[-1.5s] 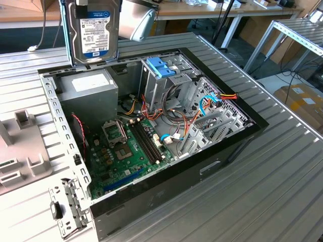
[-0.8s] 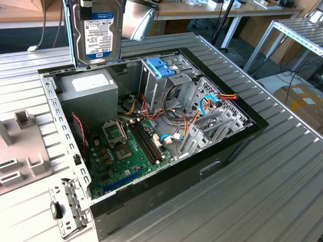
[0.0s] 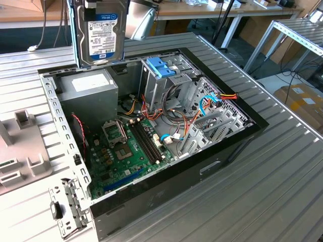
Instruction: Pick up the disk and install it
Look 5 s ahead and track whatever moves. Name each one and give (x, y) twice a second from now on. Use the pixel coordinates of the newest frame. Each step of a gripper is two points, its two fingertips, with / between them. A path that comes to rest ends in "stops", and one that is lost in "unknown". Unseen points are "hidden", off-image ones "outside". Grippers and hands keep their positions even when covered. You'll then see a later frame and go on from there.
hard disk in blue caddy: (99, 30) (101, 31) (104, 32) (106, 32) (109, 33) (112, 34) (114, 34) (117, 35) (119, 36) (122, 37) (124, 38)
gripper: (86, 17)/(91, 24) (89, 17)/(94, 25) (91, 18)/(96, 25) (93, 19)/(99, 26) (96, 19)/(102, 27) (99, 20)/(104, 27) (101, 21)/(107, 28) (103, 21)/(109, 29) (106, 22)/(111, 29) (108, 23)/(114, 30) (111, 23)/(117, 31)

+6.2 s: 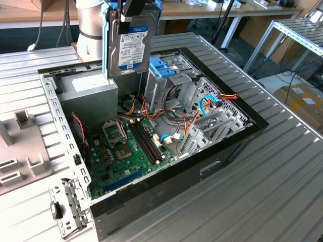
hard disk in blue caddy: (130, 41) (132, 43) (133, 44) (134, 46) (136, 47) (137, 49) (138, 50) (140, 52) (142, 54) (143, 57) (146, 60)
gripper: (118, 28)/(124, 36) (119, 30)/(126, 37) (120, 31)/(127, 39) (122, 33)/(128, 41) (123, 34)/(129, 42) (124, 35)/(131, 44) (125, 37)/(132, 45) (127, 39)/(133, 47) (128, 41)/(135, 49) (131, 43)/(138, 52) (133, 46)/(140, 55)

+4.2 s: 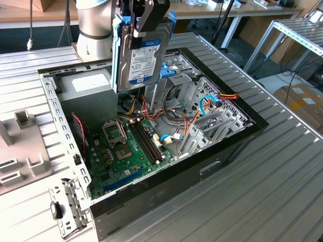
hard disk in blue caddy: (142, 55) (144, 58) (146, 61) (148, 63) (152, 68) (156, 74) (159, 78) (162, 81) (164, 85) (166, 88) (168, 91)
gripper: (129, 42)/(136, 50) (132, 45)/(139, 53) (134, 47)/(141, 56) (135, 49)/(143, 58) (143, 59)/(151, 69) (145, 61)/(154, 71) (148, 64)/(156, 74) (150, 67)/(159, 78) (153, 70)/(161, 81) (155, 73)/(164, 84) (158, 76)/(167, 87)

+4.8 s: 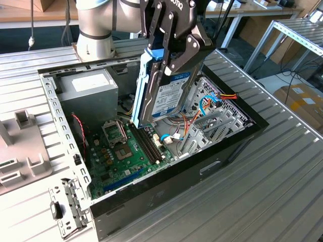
hard disk in blue caddy: (167, 89) (170, 93) (172, 96) (174, 98) (176, 101) (178, 103) (181, 105) (183, 107) (185, 109) (188, 109) (190, 109)
gripper: (157, 75)/(166, 86) (159, 78)/(169, 89) (162, 81)/(171, 92) (164, 84)/(174, 95) (166, 86)/(176, 98) (169, 89)/(179, 102) (171, 92)/(181, 104) (174, 95)/(184, 107) (177, 94)/(187, 107) (180, 94)/(191, 107) (183, 94)/(193, 107)

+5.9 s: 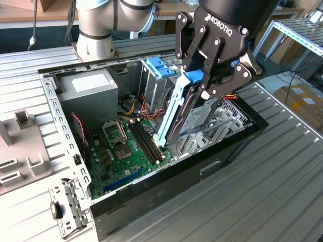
hard disk in blue caddy: (195, 108) (197, 108) (199, 107) (201, 106) (204, 106) (207, 105) (209, 104) (212, 103) (213, 103) (215, 103) (217, 102)
gripper: (187, 93)/(197, 105) (189, 92)/(200, 104) (191, 92)/(202, 104) (194, 91)/(204, 103) (196, 90)/(207, 102) (199, 89)/(209, 101) (201, 88)/(212, 100) (204, 88)/(214, 99) (205, 87)/(216, 98) (207, 87)/(217, 98) (209, 86)/(219, 97)

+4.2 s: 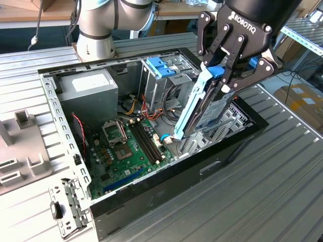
hard disk in blue caddy: (213, 103) (215, 102) (218, 102) (220, 101) (223, 100) (226, 99) (229, 98) (233, 97) (238, 95) (244, 94) (251, 92)
gripper: (206, 87)/(216, 98) (207, 86)/(218, 97) (209, 86)/(220, 97) (212, 85)/(222, 96) (215, 84)/(226, 94) (221, 82)/(231, 93) (227, 81)/(237, 92) (233, 81)/(244, 91) (239, 80)/(249, 90) (245, 78)/(255, 89) (251, 77)/(261, 87)

